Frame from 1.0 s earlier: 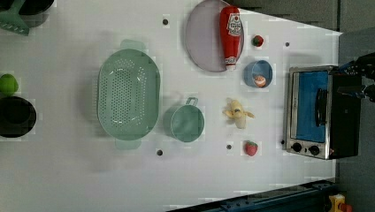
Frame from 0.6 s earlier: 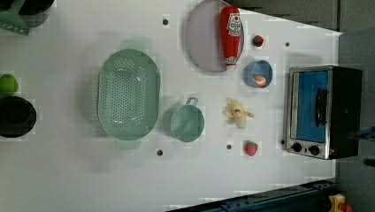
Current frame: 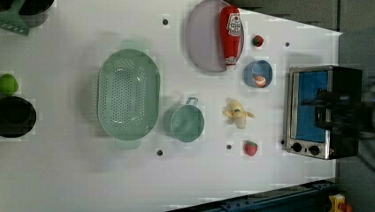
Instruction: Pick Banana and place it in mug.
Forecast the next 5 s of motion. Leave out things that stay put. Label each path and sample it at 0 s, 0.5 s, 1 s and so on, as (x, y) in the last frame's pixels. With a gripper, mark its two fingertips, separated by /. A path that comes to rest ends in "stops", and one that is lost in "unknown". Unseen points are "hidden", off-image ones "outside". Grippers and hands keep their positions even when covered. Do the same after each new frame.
peeled yellow toy banana: (237, 113) (237, 113) (237, 113) (238, 114) (245, 114) (252, 114) (301, 114) (297, 126) (235, 140) (196, 130) (187, 125)
robot gripper: (301, 104)/(315, 124) (249, 111)/(268, 124) (233, 113)/(249, 124) (226, 114)/(243, 124) (236, 114)/(247, 120) (245, 113)/(250, 117) (295, 112)/(300, 116) (291, 124)/(296, 128) (230, 138)/(234, 143) (191, 128)/(198, 137) (184, 120)/(198, 138)

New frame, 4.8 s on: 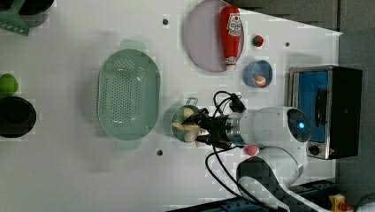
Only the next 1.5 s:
robot gripper: (182, 123)/(195, 139) (190, 115)/(205, 136) (264, 93)/(273, 122) (305, 81)/(311, 114)

